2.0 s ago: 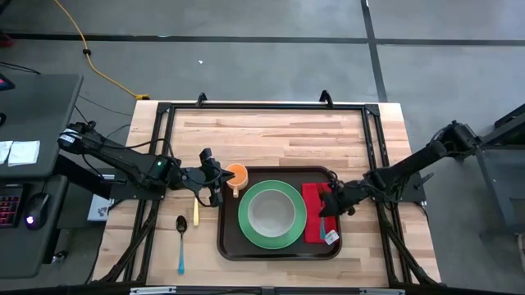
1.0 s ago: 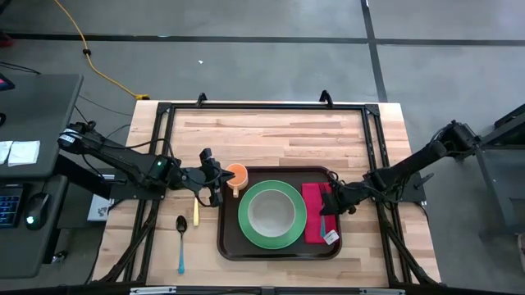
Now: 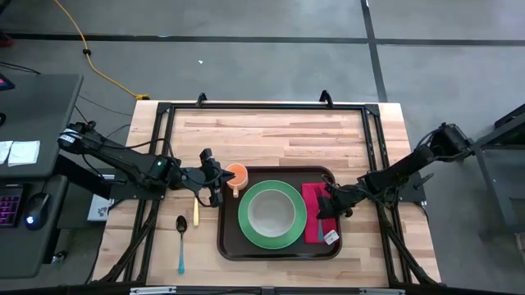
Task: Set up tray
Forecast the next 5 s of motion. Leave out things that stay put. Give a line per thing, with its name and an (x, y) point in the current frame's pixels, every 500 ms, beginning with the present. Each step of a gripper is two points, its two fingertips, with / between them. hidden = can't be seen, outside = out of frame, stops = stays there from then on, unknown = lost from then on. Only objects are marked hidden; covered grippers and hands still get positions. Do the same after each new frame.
robot's left gripper: (235, 174)/(235, 176) (235, 174)/(235, 177) (235, 174)/(235, 177) (235, 174)/(235, 177) (235, 174)/(235, 177) (235, 175)/(235, 177) (235, 185)/(235, 188) (234, 193)/(233, 196) (219, 205)/(219, 208) (204, 216)/(205, 219) (197, 222)/(198, 225)
robot's right gripper: (316, 218)/(316, 218) (317, 217)/(317, 217) (317, 217)/(317, 217) (318, 220)/(319, 220) (321, 224)/(322, 225) (321, 220)/(322, 220) (325, 206)/(325, 206) (331, 192)/(331, 191) (337, 182)/(336, 182) stops

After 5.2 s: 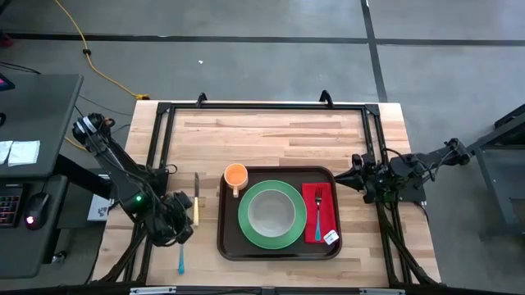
robot's left gripper: (192, 221)/(193, 223) (181, 229)/(183, 231) (185, 240)/(186, 242) (182, 244)/(184, 246) (179, 243)/(181, 245) (183, 240)/(185, 241) (176, 239)/(178, 241) (176, 238)/(179, 241) (172, 237)/(182, 242) (177, 237)/(186, 241) (177, 238)/(184, 241)

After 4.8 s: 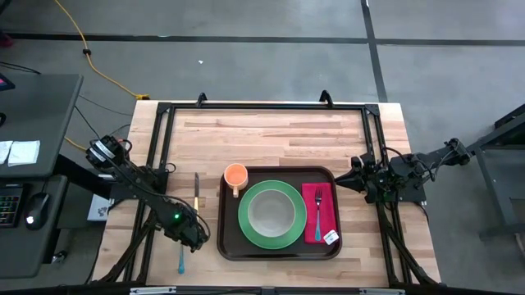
spoon with teal handle: (181, 244) (181, 244) (182, 244) (182, 244) (182, 245) (181, 247) (180, 244) (194, 233) (219, 218) (245, 202) (268, 186)
robot's left gripper: (177, 238)/(184, 242) (178, 238)/(184, 241) (179, 239)/(184, 241) (181, 240)/(182, 240) (182, 240)/(182, 241) (183, 244)/(183, 245) (180, 240)/(181, 240) (195, 228)/(196, 228) (217, 215)/(218, 216) (246, 200)/(247, 201) (271, 184)/(272, 185)
robot's right gripper: (336, 183)/(335, 181) (336, 183)/(335, 182) (336, 183)/(335, 182) (336, 183)/(335, 182) (336, 183)/(335, 181) (336, 183)/(335, 181) (336, 183)/(335, 181) (336, 182)/(335, 181) (336, 175)/(335, 174) (335, 173)/(335, 172) (330, 173)/(330, 172)

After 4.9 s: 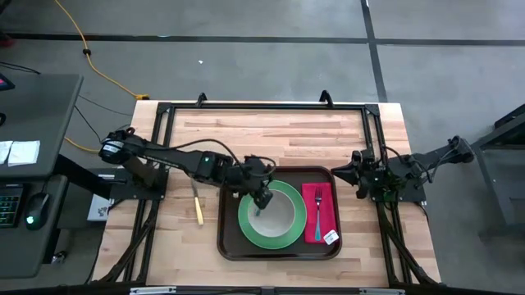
spoon with teal handle: (266, 188) (279, 178) (292, 171) (304, 169) (307, 168) stops
robot's left gripper: (266, 188)/(267, 189) (281, 173)/(281, 174) (302, 172)/(303, 172) (310, 174)/(311, 174) (309, 169)/(310, 170) (312, 167)/(313, 168) stops
robot's right gripper: (332, 173)/(332, 172) (323, 178)/(323, 177) (319, 177)/(319, 175) (318, 173)/(317, 169) (316, 170)/(315, 165) (314, 167)/(313, 162) (312, 165)/(311, 159) (309, 164)/(308, 159) (308, 160)/(308, 157) stops

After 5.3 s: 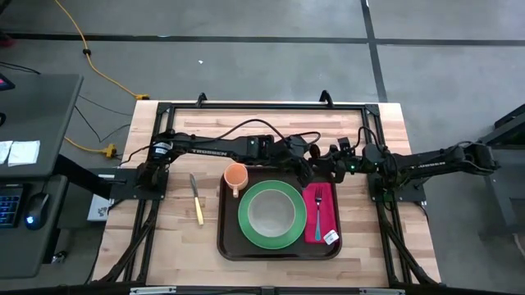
spoon with teal handle: (310, 169) (310, 171) (310, 172) (310, 172) (311, 174) (311, 177) (312, 187) (314, 195) (314, 197) (312, 200) (311, 202)
robot's left gripper: (312, 167)/(313, 168) (311, 170)/(311, 171) (309, 172)/(310, 172) (309, 170)/(309, 171) (306, 167)/(310, 175) (283, 169)/(289, 182) (261, 170)/(267, 183) (242, 164)/(248, 178) (237, 152)/(244, 167) (225, 148)/(232, 163) (222, 157)/(228, 172)
robot's right gripper: (308, 159)/(308, 159) (308, 160)/(308, 160) (308, 160)/(308, 160) (308, 159)/(308, 159) (308, 160)/(308, 160) (309, 167)/(309, 167) (309, 178)/(309, 178) (311, 185)/(311, 185) (311, 187)/(311, 187) (309, 190)/(309, 190) (308, 192)/(308, 192)

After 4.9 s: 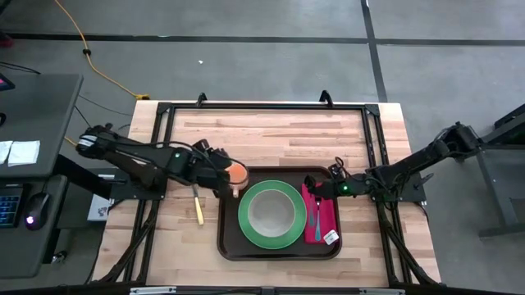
fork with teal handle: (318, 214) (318, 214) (318, 215) (317, 216) (318, 215) (320, 215) (323, 215) (325, 214) stops
spoon with teal handle: (311, 202) (310, 204) (309, 206) (308, 209) (310, 210) (312, 210) (314, 210) (315, 211) stops
dark brown tray: (279, 213) (279, 213) (279, 213) (278, 214) (278, 214) (281, 214) (284, 213) (286, 213) stops
robot's left gripper: (222, 156)/(229, 171) (213, 153)/(219, 168) (209, 154)/(214, 169) (206, 153)/(211, 168) (211, 158)/(215, 173) (212, 160)/(217, 174) (212, 160)/(217, 174) (212, 160)/(217, 175) (212, 162)/(216, 176) stops
robot's right gripper: (308, 191)/(308, 191) (307, 195)/(307, 195) (306, 197)/(306, 197) (305, 199)/(305, 199) (307, 201)/(307, 201) (310, 201)/(310, 201) (313, 201)/(313, 201) stops

